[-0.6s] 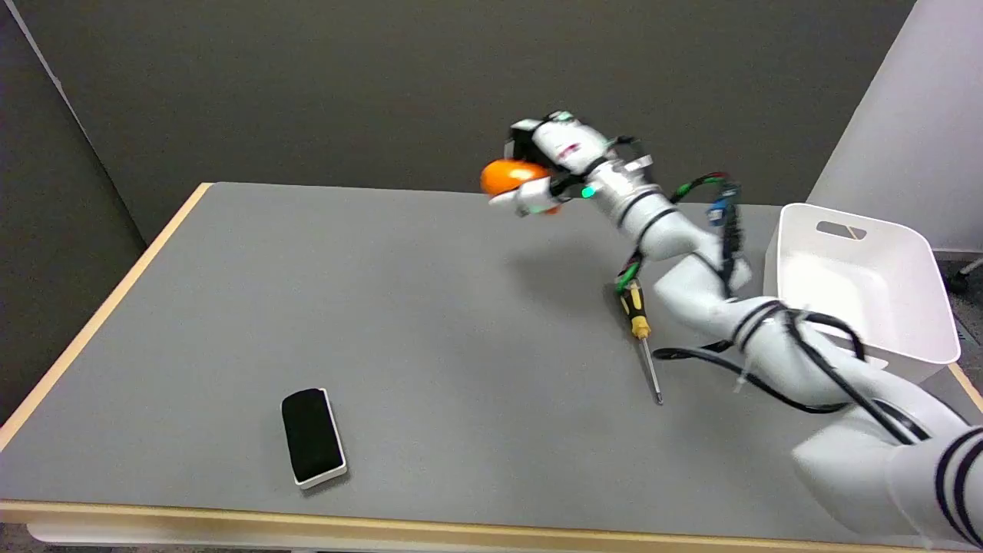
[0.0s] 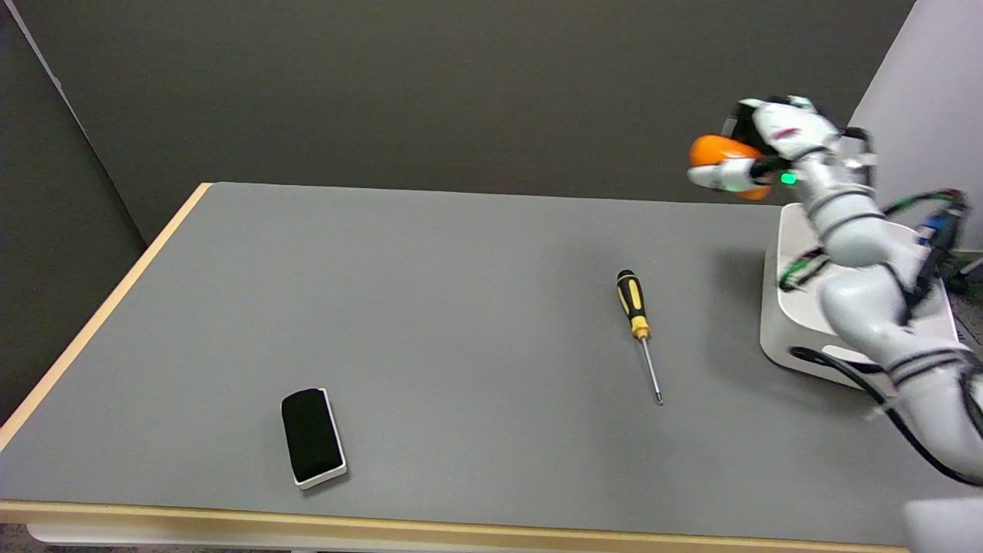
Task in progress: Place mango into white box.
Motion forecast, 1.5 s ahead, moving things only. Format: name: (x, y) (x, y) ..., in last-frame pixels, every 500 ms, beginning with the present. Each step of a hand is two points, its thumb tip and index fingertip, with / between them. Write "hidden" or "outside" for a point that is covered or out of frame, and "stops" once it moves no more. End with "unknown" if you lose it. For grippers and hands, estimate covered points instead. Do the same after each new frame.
orange mango: (731, 166) (839, 197) (825, 270) (816, 253)
white five-fingered robot hand: (691, 174)/(727, 138) (796, 203)/(842, 169) (793, 258)/(831, 180) (762, 229)/(805, 167)

